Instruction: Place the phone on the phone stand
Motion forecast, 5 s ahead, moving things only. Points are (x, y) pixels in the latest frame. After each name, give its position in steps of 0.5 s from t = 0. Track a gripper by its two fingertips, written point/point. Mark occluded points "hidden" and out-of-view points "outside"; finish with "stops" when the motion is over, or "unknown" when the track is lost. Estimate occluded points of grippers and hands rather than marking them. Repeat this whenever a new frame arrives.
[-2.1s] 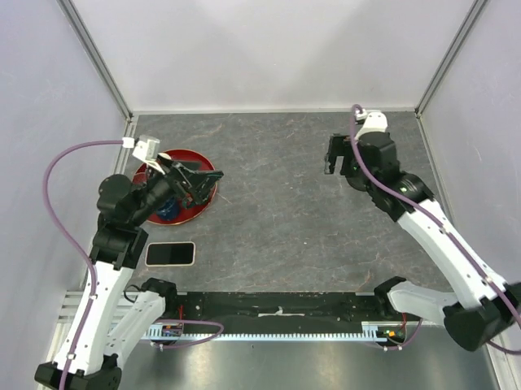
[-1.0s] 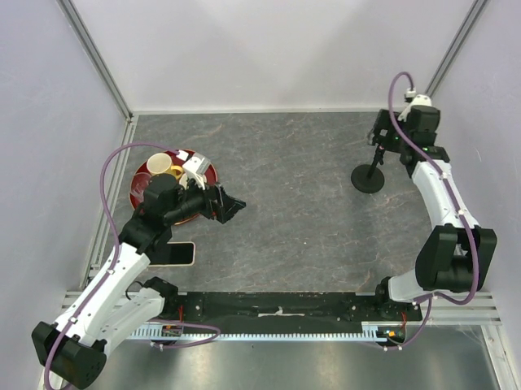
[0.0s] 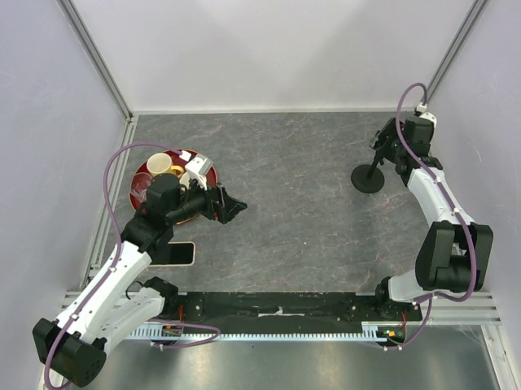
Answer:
black phone stand with round base: (372, 167) (374, 166) (349, 175) (306, 201) (304, 201) stops
robot's left gripper: (228, 194)/(246, 204) (230, 195)/(246, 205) (230, 196)/(247, 205) (231, 196)/(247, 205) (231, 196)/(248, 204) (179, 211)/(203, 197) (162, 261)/(172, 239) (174, 266)/(177, 243) (176, 268)/(177, 245) (177, 267)/(176, 244) (175, 264)/(174, 240)
robot's right gripper: (374, 141)/(391, 152) (378, 145)/(389, 149) (326, 155)/(331, 149) (301, 196)/(298, 188) (303, 206)/(299, 179) (309, 182)/(329, 160) (308, 184)/(332, 169) (307, 191)/(330, 174) (304, 195)/(327, 177) stops

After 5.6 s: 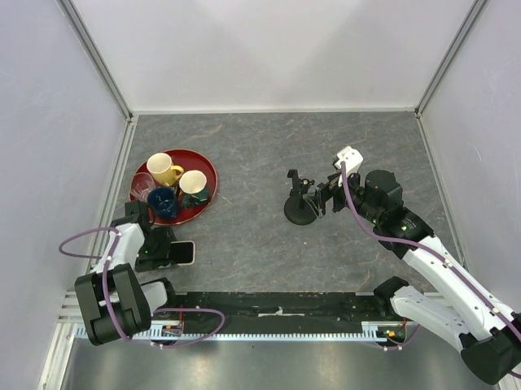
black phone in a light case: (170, 253) (170, 253) (163, 239) (176, 188) (234, 193) (250, 208) (247, 211) (246, 211) (245, 211) (255, 198) (267, 184)
robot's left gripper: (175, 265)/(174, 244) (175, 265)/(175, 244) (168, 252)/(167, 229) (173, 199)/(182, 181) (237, 199)/(252, 207) (241, 206)/(255, 221) (237, 208)/(252, 224) (237, 208)/(252, 224) (235, 210)/(250, 226) (198, 186)/(220, 198) (163, 184)/(188, 185)
robot's right gripper: (304, 195)/(327, 178) (306, 193)/(330, 180) (323, 182)/(351, 176) (319, 180)/(348, 174) (302, 173)/(329, 165) (257, 188)/(276, 181) (240, 201)/(256, 196) (244, 201)/(252, 199) (246, 203)/(248, 202) (271, 188)/(273, 188) (272, 171)/(272, 171)

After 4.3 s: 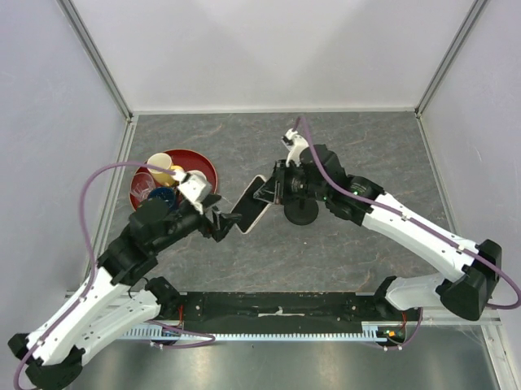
black phone in a light case: (251, 204) (262, 189) (274, 176) (305, 168) (327, 171) (339, 177) (349, 183) (349, 182) (351, 183) (340, 183) (321, 193)
robot's left gripper: (223, 197)/(240, 213) (164, 184)/(189, 186) (166, 184)/(191, 185) (235, 179)/(254, 188) (265, 175)/(276, 192) (263, 155)/(268, 165) (279, 162)/(280, 170) (288, 168)/(288, 175) (293, 174)/(293, 174) (295, 182)/(295, 182) (290, 186)/(290, 186)
robot's right gripper: (256, 194)/(259, 194) (271, 179)/(272, 179) (286, 163)/(285, 164) (312, 155)/(314, 155) (346, 168)/(348, 168) (354, 176)/(356, 175) (355, 177)/(357, 176) (355, 176)/(358, 176) (356, 177)/(359, 176) (343, 177)/(346, 176) (321, 190)/(323, 187)

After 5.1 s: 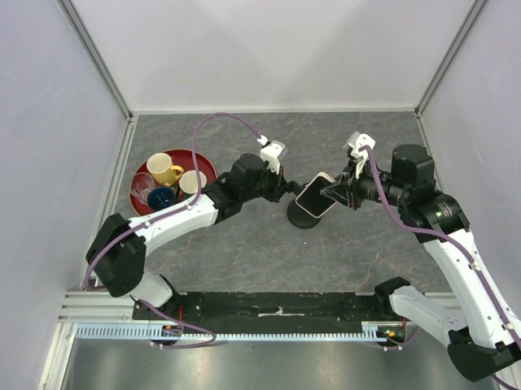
black phone in a light case: (317, 194) (318, 182) (312, 183) (305, 188) (299, 189) (279, 193) (276, 203) (296, 198) (314, 193) stops
black phone stand with round base: (303, 206) (296, 208) (291, 208) stops
robot's left gripper: (289, 186)/(289, 186) (284, 188)/(284, 188) (279, 187)/(279, 187) (276, 187)/(276, 187) (267, 183)/(283, 192) (226, 175)/(245, 181) (229, 189)/(244, 194) (263, 193)/(267, 198) (269, 186)/(273, 191) (272, 188)/(276, 193) (274, 190)/(277, 194)
robot's right gripper: (322, 189)/(323, 186) (326, 174)/(328, 172) (314, 176)/(316, 175) (309, 181)/(311, 180) (306, 181)/(309, 179) (283, 187)/(284, 184) (272, 196)/(272, 194) (325, 183)/(326, 180) (317, 188)/(319, 185) stops

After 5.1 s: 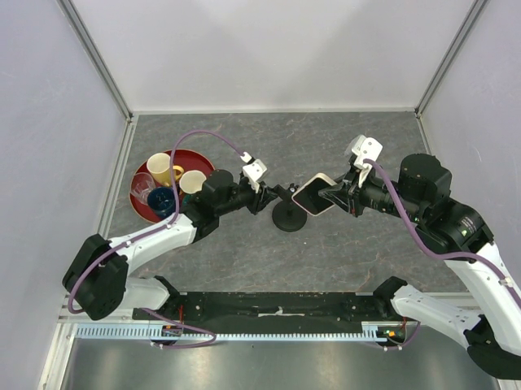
black phone in a light case: (315, 194) (313, 196) (291, 210) (269, 212) (262, 213) (259, 207) (271, 204) (275, 205) (277, 206) hidden hidden
black phone stand with round base: (289, 209) (289, 209) (288, 211) (285, 216) (285, 217) (286, 218) (288, 218) (286, 215) (278, 211) (273, 213) (293, 210)
robot's left gripper: (274, 190)/(277, 194) (274, 187)/(277, 191) (276, 193)/(276, 193) (273, 192)/(273, 192) (274, 193)/(274, 193) (274, 194)/(274, 194) (275, 194)/(275, 194) (269, 188)/(269, 188) (264, 189)/(264, 189) (251, 194)/(251, 194) (221, 198)/(228, 200)
robot's right gripper: (320, 189)/(322, 186) (318, 191)/(320, 188) (290, 213)/(290, 210) (266, 207)/(265, 204) (258, 208)/(257, 205) (259, 204)/(258, 201) (269, 199)/(269, 196) (278, 197)/(280, 194) (279, 196)/(282, 195) (269, 197)/(272, 196) (286, 192)/(296, 189)

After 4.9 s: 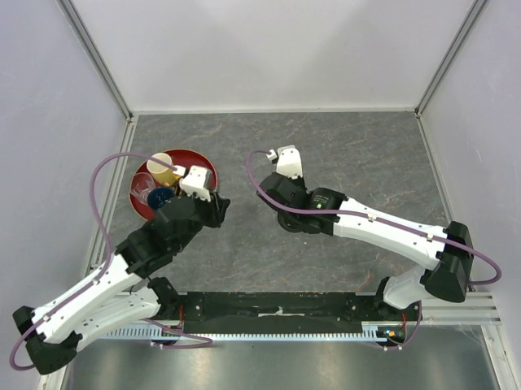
black phone stand with round base: (293, 210) (296, 210) (298, 210) (301, 210) (301, 210) (301, 210) (301, 210) (301, 209) (300, 209) (302, 206) (307, 204)
robot's left gripper: (222, 198)/(229, 199) (249, 210)/(260, 217) (261, 184)/(271, 190) (280, 185)/(284, 195) (290, 184)/(289, 192) (291, 188)/(289, 195) (291, 190)/(290, 194) (293, 195)/(291, 202) (292, 197)/(291, 203) (291, 193)/(292, 197) (279, 192)/(283, 199)
robot's right gripper: (284, 190)/(293, 188) (297, 193)/(320, 185) (303, 194)/(321, 183) (303, 197)/(324, 181) (300, 201)/(320, 184) (298, 202)/(317, 185) (296, 199)/(305, 191) (299, 195)/(300, 193) (298, 194)/(300, 192) (303, 189)/(306, 187) (304, 187)/(307, 186)

